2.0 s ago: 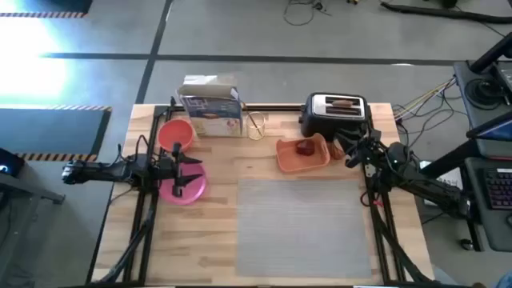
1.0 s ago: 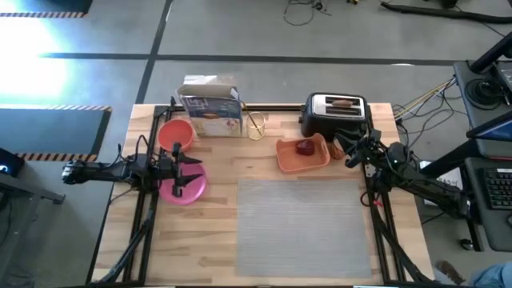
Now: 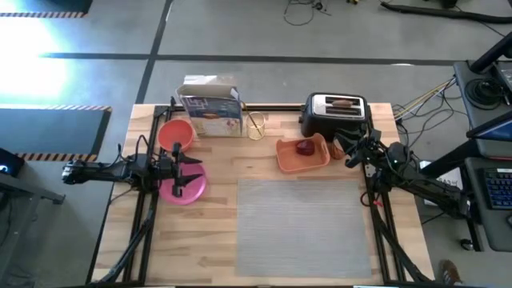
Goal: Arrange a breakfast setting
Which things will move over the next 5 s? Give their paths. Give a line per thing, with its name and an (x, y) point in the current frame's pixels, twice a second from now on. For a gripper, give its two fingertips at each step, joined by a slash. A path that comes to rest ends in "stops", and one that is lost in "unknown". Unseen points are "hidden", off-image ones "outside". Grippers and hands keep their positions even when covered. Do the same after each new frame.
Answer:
robot's left gripper: (203, 163)/(203, 174) (203, 163)/(203, 174) (203, 163)/(203, 174) (203, 163)/(203, 174) (203, 163)/(203, 174) (203, 163)/(203, 174) (203, 163)/(203, 174) (203, 163)/(203, 174) (203, 162)/(203, 174) (200, 157)/(201, 168) (195, 153)/(196, 164)

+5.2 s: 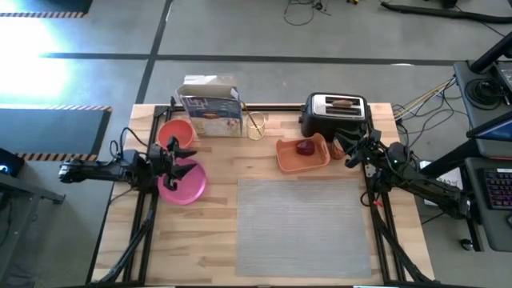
pink plate: (182, 182) (182, 182) (182, 182) (182, 182) (182, 182) (182, 182) (182, 182) (183, 182) (190, 179) (206, 183) (236, 197)
robot's left gripper: (198, 153)/(197, 163) (201, 150)/(205, 156) (199, 165)/(206, 171) (200, 169)/(209, 177) (198, 180)/(207, 188) (199, 187)/(207, 197) (202, 189)/(207, 196) (205, 192)/(207, 195) (206, 193)/(207, 193) (216, 202)/(216, 202) (238, 220)/(238, 220)

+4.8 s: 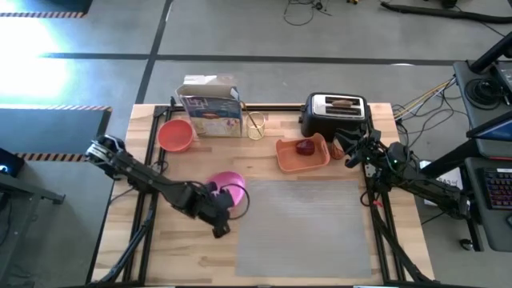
pink plate: (224, 191) (255, 205) (267, 213) (279, 222) (288, 229) stops
robot's left gripper: (229, 212)/(229, 212) (256, 230)/(256, 230) (278, 244)/(278, 244) (282, 251)/(282, 251) (281, 249)/(280, 258) (259, 241)/(259, 249) (248, 237)/(248, 245) (242, 238)/(241, 245) (247, 209)/(246, 213) (250, 190)/(250, 194) (251, 195)/(251, 199)
robot's right gripper: (331, 135)/(332, 132) (331, 135)/(332, 132) (331, 135)/(332, 132) (331, 136)/(332, 132) (331, 136)/(332, 132) (331, 136)/(332, 132) (331, 136)/(332, 132) (330, 136)/(332, 133) (333, 133)/(334, 130) (322, 143)/(323, 141) (318, 135)/(318, 133)

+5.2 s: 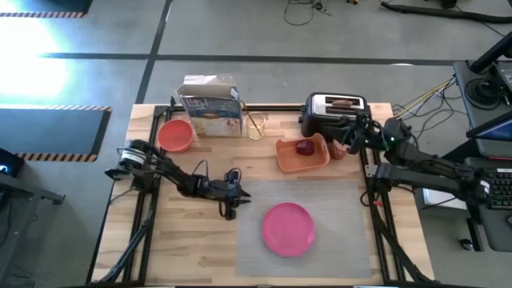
pink plate: (288, 229) (285, 228) (278, 227) (262, 223) (256, 218) (254, 215) (254, 214) (252, 211) (246, 207) stops
gray placemat: (302, 229) (299, 228) (292, 226) (276, 222) (270, 218) (267, 216) (267, 215) (267, 212) (260, 209) stops
robot's left gripper: (251, 197)/(251, 201) (248, 197)/(248, 201) (235, 203)/(235, 207) (216, 199)/(216, 203) (215, 189)/(214, 192) (214, 185)/(214, 189) (214, 185)/(214, 189) (213, 185)/(213, 188) (209, 176)/(210, 180) stops
robot's right gripper: (318, 129)/(317, 127) (308, 153)/(306, 150) (303, 151)/(302, 148) (297, 155)/(297, 154) (303, 181)/(304, 180) (309, 200)/(310, 198) (310, 203)/(311, 201) (302, 194)/(303, 192) (301, 191)/(302, 189) (301, 189)/(302, 187) (298, 200)/(299, 199)

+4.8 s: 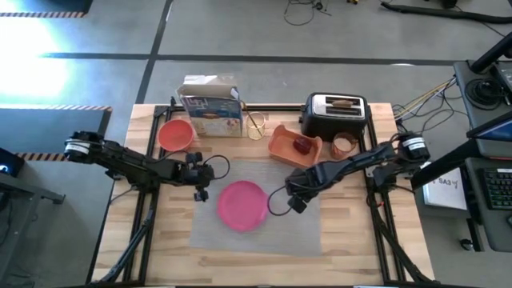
robot's left gripper: (209, 175)/(209, 179) (209, 175)/(209, 179) (211, 175)/(212, 178) (207, 168)/(208, 171) (211, 170)/(212, 174) (206, 168)/(207, 171) (210, 163)/(212, 168) (194, 150)/(200, 157) (185, 141)/(193, 147) (185, 144)/(191, 150) (188, 151)/(189, 151)
robot's right gripper: (301, 196)/(302, 195) (299, 207)/(300, 206) (299, 198)/(299, 198) (303, 193)/(303, 193) (304, 190)/(304, 190) (302, 190)/(305, 187) stops

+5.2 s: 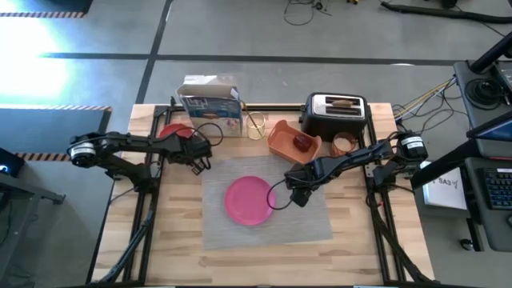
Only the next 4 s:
red bowl: (177, 138) (193, 152) (210, 165) (229, 175) (242, 187) (247, 193) (249, 194) (254, 188) (277, 181)
robot's left gripper: (189, 154)/(190, 155) (199, 163)/(199, 163) (206, 183)/(206, 183) (219, 192)/(219, 192) (231, 206)/(231, 206) (237, 208)/(237, 208) (239, 208)/(238, 208) (253, 204)/(249, 210) (253, 203)/(247, 211)
robot's right gripper: (302, 191)/(306, 185) (302, 191)/(305, 185) (282, 191)/(282, 186) (265, 194)/(264, 187) (267, 199)/(263, 192) (266, 201)/(263, 194) (267, 207)/(267, 206) (266, 207)/(266, 207) (283, 200)/(283, 200)

